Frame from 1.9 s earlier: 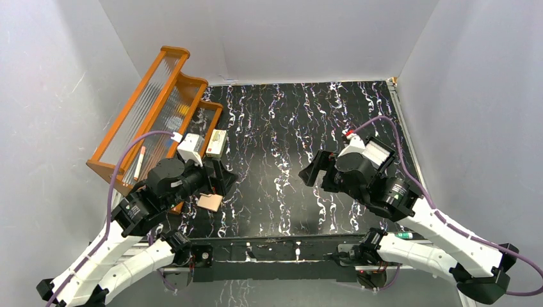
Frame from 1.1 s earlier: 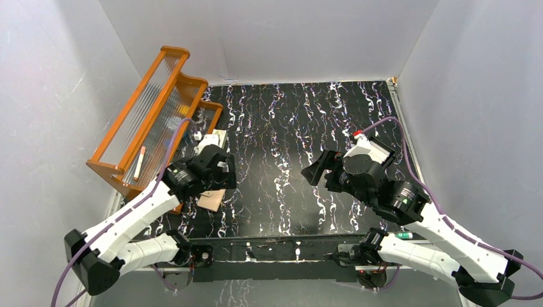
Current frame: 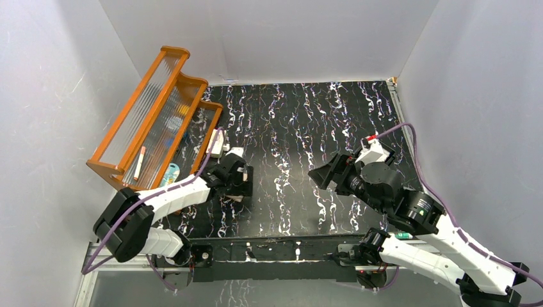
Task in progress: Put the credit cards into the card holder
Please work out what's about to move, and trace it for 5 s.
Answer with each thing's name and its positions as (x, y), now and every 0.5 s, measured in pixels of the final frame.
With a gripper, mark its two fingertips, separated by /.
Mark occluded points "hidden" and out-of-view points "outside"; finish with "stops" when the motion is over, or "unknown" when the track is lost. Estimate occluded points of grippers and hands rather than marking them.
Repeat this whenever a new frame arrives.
tan card holder with blue lining: (235, 188) (267, 192) (281, 194) (281, 194) (280, 195) (279, 194) (271, 189) (272, 199) (284, 202) (282, 197) (282, 192)
robot's left gripper: (231, 189)/(252, 191) (266, 187)/(284, 191) (241, 179)/(264, 183) (222, 179)/(247, 186) (218, 186)/(242, 194) (220, 188)/(243, 195) (238, 190)/(257, 195) (246, 190)/(265, 194) (255, 192)/(270, 200) (262, 186)/(277, 202) (263, 185)/(275, 196)
robot's right gripper: (310, 171)/(330, 175) (311, 174)/(330, 178) (293, 186)/(303, 185) (281, 194)/(288, 191) (273, 197)/(280, 193) (279, 192)/(279, 192) (275, 184)/(275, 184) (276, 175)/(276, 175) (283, 192)/(283, 192) (280, 187)/(280, 187) (275, 183)/(275, 183)

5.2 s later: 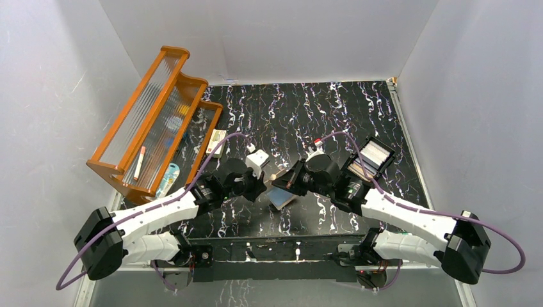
tan card holder with blue lining: (283, 191) (274, 190) (273, 193) (273, 196) (273, 198) (272, 198) (271, 200) stops
robot's left gripper: (264, 186)/(266, 187) (261, 192)/(262, 193) (259, 202)/(262, 201) (251, 201)/(260, 199) (252, 199)/(255, 199) (254, 202)/(255, 202) (253, 205)/(254, 204) (251, 208)/(254, 207) (248, 205)/(262, 202) (250, 201)/(268, 201) (252, 202)/(262, 203)
robot's right gripper: (273, 182)/(273, 182) (277, 175)/(290, 180) (281, 192)/(291, 195) (279, 198)/(288, 201) (279, 198)/(287, 201) (274, 198)/(282, 201) (268, 196)/(277, 199) (269, 197)/(276, 199) (274, 198)/(281, 199) (277, 198)/(283, 199) (285, 199)/(291, 200)

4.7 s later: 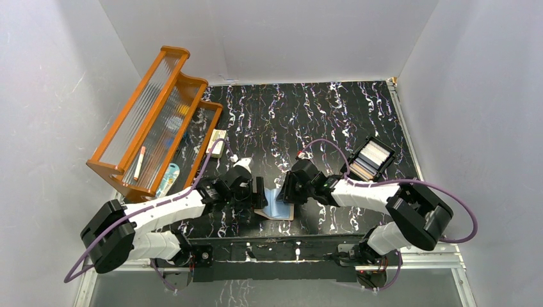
robot's left gripper: (248, 202)/(266, 202) (254, 202)/(260, 203) (256, 203)/(258, 203) (249, 194)/(250, 194) stops
robot's right gripper: (278, 198)/(284, 200) (285, 199)/(291, 200) (292, 170)/(302, 170) (343, 144)/(354, 142) (373, 153)/(386, 148) (369, 157)/(380, 150) (367, 161)/(379, 153) (369, 159)/(380, 151) (371, 159)/(378, 153) (374, 156)/(377, 153) (373, 151)/(373, 151)

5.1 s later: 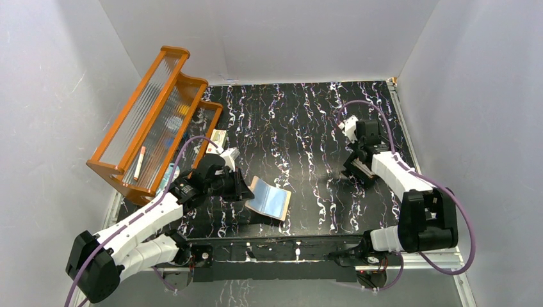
grey credit card with black stripe: hidden hidden hidden (296, 169) (281, 184) (278, 193) (275, 198) (275, 198) (273, 198) (272, 200) (271, 202)
robot's left gripper: (252, 196)/(254, 195) (254, 195)/(255, 194) (258, 190)/(259, 190) (252, 203)/(255, 201) (247, 209)/(253, 206) (242, 213)/(246, 212) stops
robot's right gripper: (373, 153)/(373, 153) (372, 146)/(372, 146) (324, 144)/(324, 144) (294, 176)/(294, 176) (281, 185)/(281, 185) (277, 191)/(277, 191) (273, 197)/(273, 197) (273, 196)/(273, 196) (271, 197)/(271, 197) stops

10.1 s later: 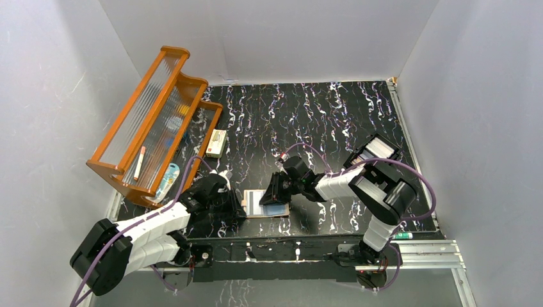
robot's left gripper: (244, 215)/(246, 214) (242, 206)/(250, 204) (243, 191)/(255, 190) (229, 169)/(249, 175) (220, 176)/(243, 186) stops
robot's right gripper: (260, 202)/(262, 203) (266, 199)/(271, 199) (293, 164)/(299, 163) (359, 142)/(369, 139) (375, 149)/(384, 145) (373, 157)/(382, 151) (376, 153)/(381, 149) (378, 151)/(380, 150) (378, 151)/(380, 149) (377, 152)/(378, 152) (372, 152)/(372, 152)

